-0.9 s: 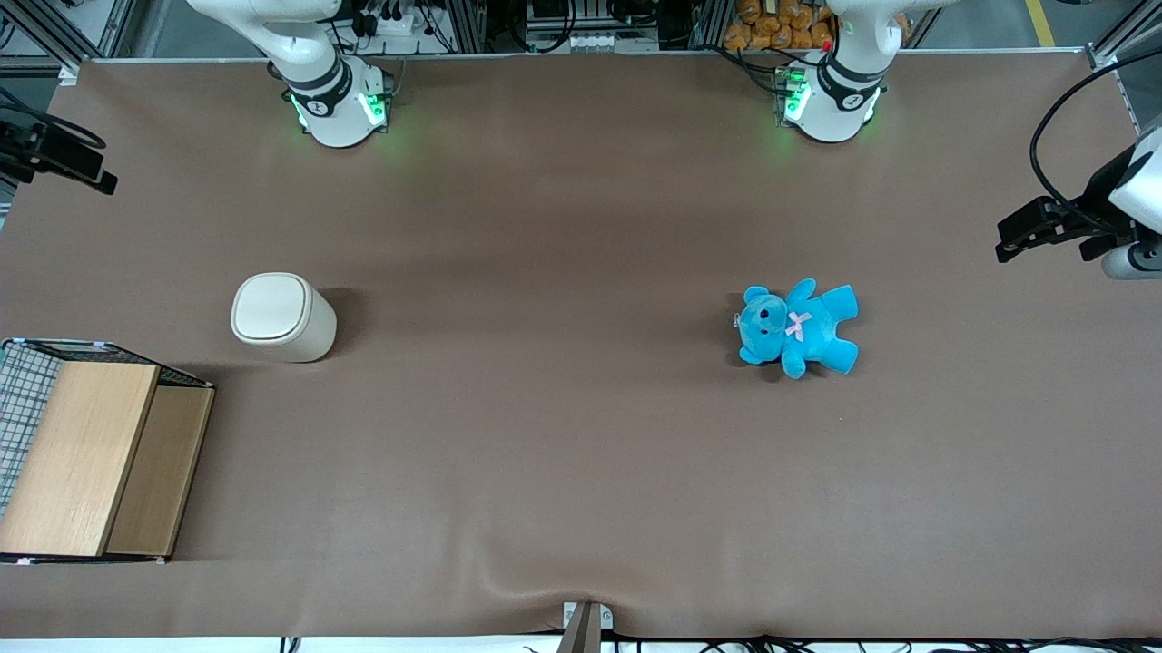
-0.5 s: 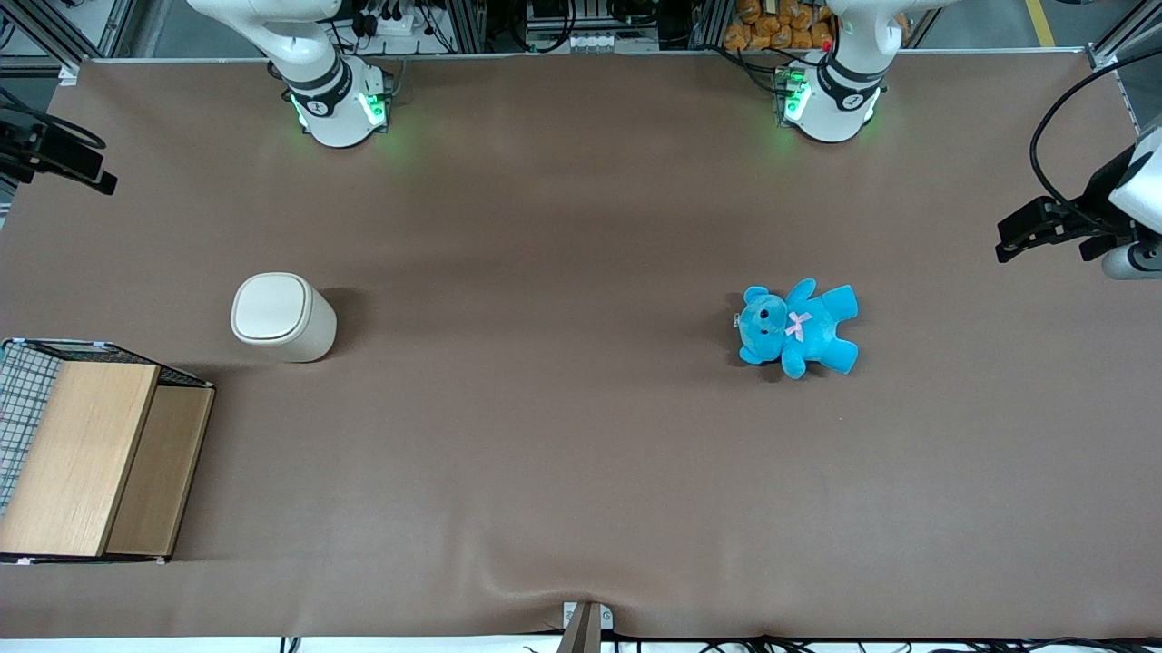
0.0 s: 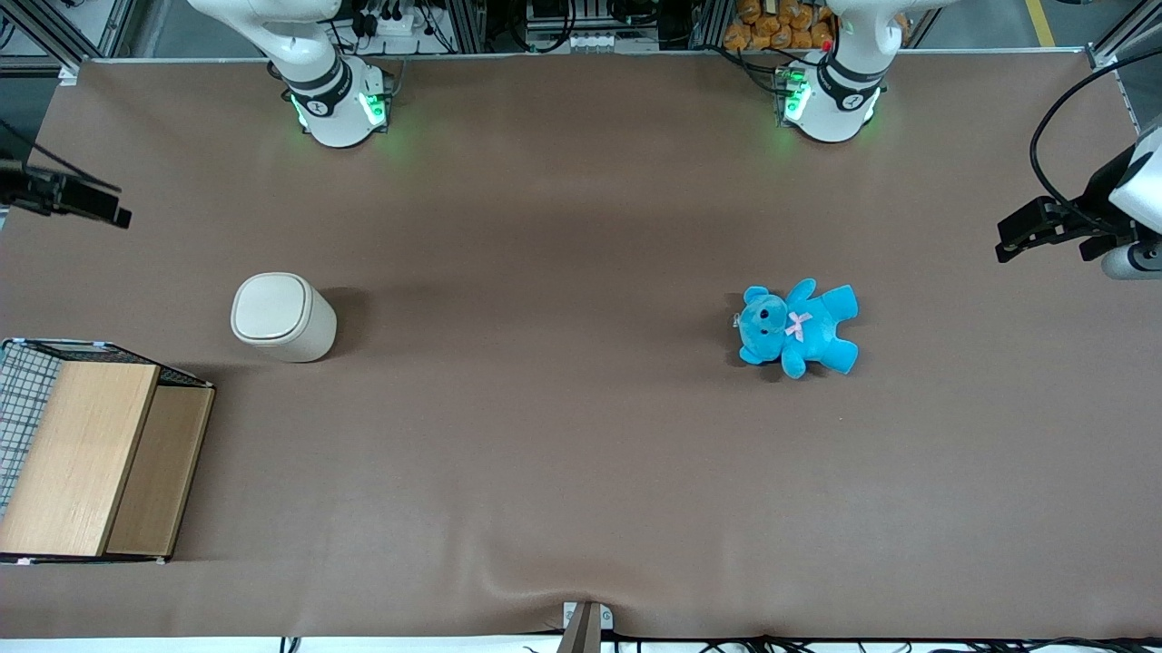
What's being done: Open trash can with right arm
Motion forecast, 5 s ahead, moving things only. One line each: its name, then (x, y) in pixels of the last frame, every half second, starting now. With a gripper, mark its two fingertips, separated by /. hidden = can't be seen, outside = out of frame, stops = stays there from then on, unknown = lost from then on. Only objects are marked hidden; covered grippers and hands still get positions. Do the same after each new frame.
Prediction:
gripper: (56, 209)/(126, 219) (91, 251)/(154, 261) (171, 275)/(185, 277) (207, 291)/(208, 291) (235, 305)/(235, 305) (248, 304)/(249, 304) (249, 304)/(250, 304) (250, 305)/(250, 305) (250, 305)/(250, 305) (248, 304)/(248, 304) (187, 273)/(187, 273)

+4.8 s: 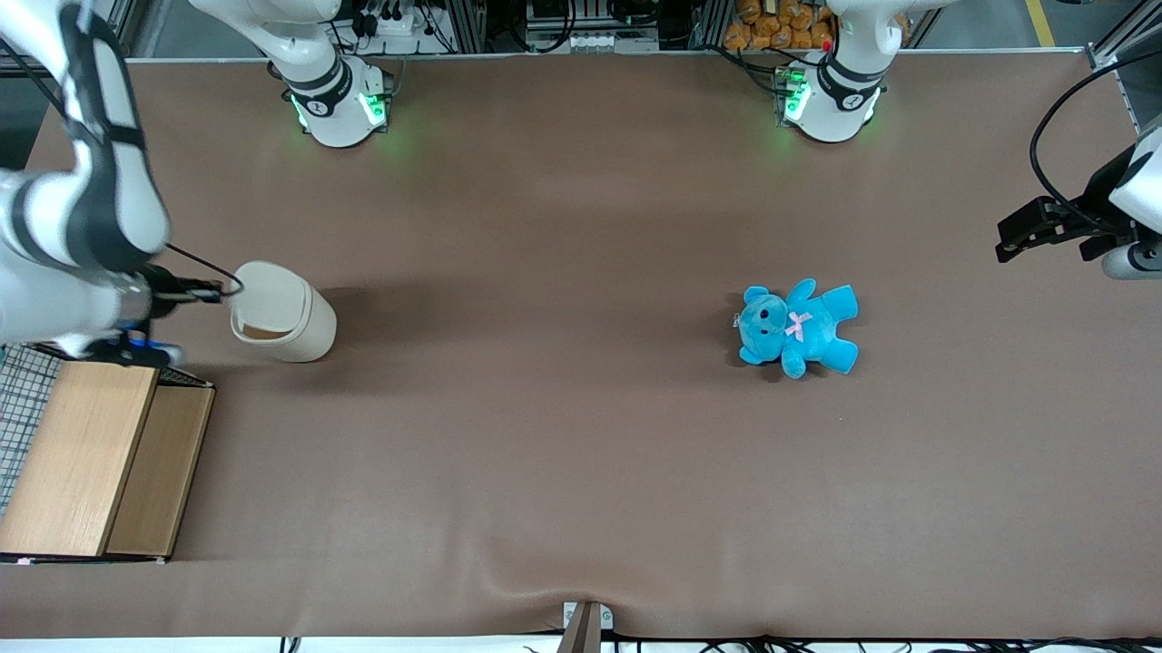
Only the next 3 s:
gripper: (221, 287)/(221, 287) (129, 267)/(143, 268) (37, 217)/(110, 219) (39, 146)/(119, 147) (49, 142)/(127, 148) (43, 149)/(120, 157) (46, 151)/(122, 159)

